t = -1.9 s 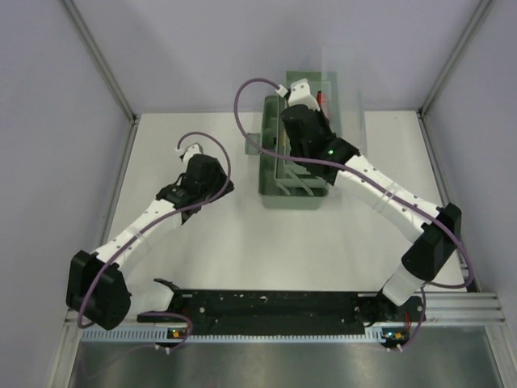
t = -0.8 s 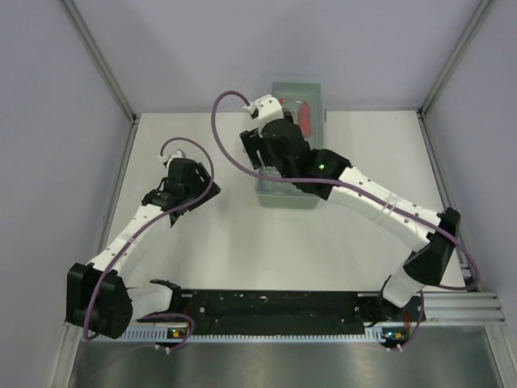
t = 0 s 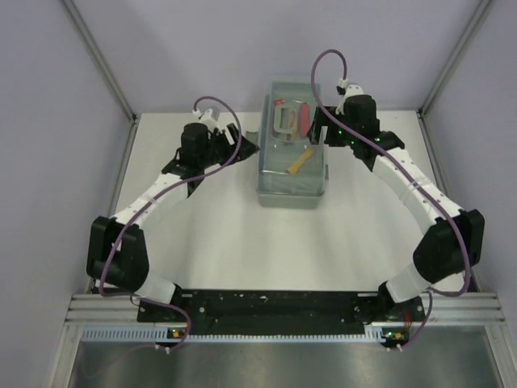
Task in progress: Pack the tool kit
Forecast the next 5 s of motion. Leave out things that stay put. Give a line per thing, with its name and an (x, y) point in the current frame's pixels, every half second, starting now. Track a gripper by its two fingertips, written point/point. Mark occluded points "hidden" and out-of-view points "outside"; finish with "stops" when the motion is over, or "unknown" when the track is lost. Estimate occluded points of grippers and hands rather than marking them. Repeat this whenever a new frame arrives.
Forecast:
green toolbox with clear lid: (292, 145) (292, 149) (294, 156) (296, 163) (296, 167) (296, 167) (296, 167) (298, 167) stops
robot's left gripper: (243, 153)/(258, 148) (260, 151)/(270, 147) (264, 164)/(271, 162) (255, 176)/(266, 173) (221, 182)/(229, 173) (246, 177)/(251, 168) (252, 165)/(255, 157) (261, 160)/(263, 152) (265, 163)/(266, 154) stops
robot's right gripper: (310, 133)/(334, 134) (307, 137)/(324, 138) (313, 150)/(329, 151) (313, 160)/(331, 161) stops

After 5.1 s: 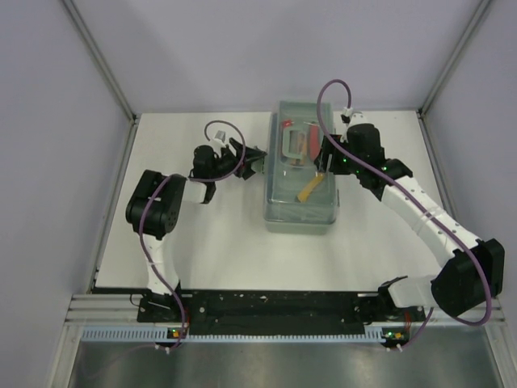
robot's left gripper: (265, 164)/(267, 153) (263, 160)/(271, 151) (264, 162)/(271, 155) (264, 160)/(271, 154) (269, 156)/(272, 153) (270, 157)/(272, 155) (265, 160)/(271, 155) (262, 163)/(268, 159) (263, 159)/(269, 155) (261, 159)/(269, 154) (251, 155)/(255, 153)

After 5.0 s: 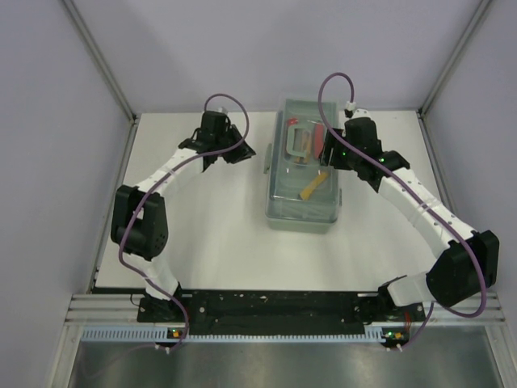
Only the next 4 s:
robot's left gripper: (251, 155)/(254, 153) (257, 167)/(259, 166) (265, 163)/(267, 162) (269, 165)/(271, 164) (272, 164)/(273, 164) (270, 164)/(271, 164) (232, 148)/(256, 142) (187, 164)/(216, 159) (166, 192)/(196, 187)
robot's right gripper: (321, 157)/(338, 159) (321, 156)/(338, 158) (321, 155)/(338, 157) (321, 155)/(338, 157) (320, 154)/(338, 156) (321, 154)/(338, 156) (329, 152)/(355, 154) (379, 169)/(414, 175) (416, 192)/(454, 201)

